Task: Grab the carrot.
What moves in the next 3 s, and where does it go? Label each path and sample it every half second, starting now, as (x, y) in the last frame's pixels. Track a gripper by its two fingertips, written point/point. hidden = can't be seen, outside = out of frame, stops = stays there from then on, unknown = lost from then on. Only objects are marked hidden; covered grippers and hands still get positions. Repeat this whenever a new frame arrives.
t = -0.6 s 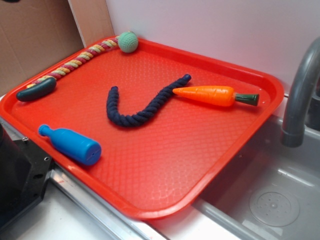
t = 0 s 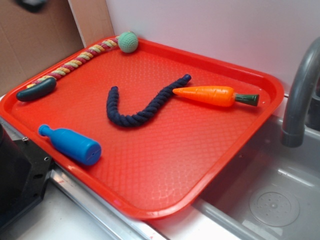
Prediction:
orange toy carrot: (215, 96) (215, 96) (215, 96) (215, 96) (201, 94) (182, 90) (171, 89)
black robot gripper: (33, 11)/(40, 4) (138, 55)/(142, 41) (160, 64)/(163, 49) (197, 86)/(197, 65) (201, 97)/(199, 76) (196, 105)/(194, 85) (193, 110)/(191, 91)

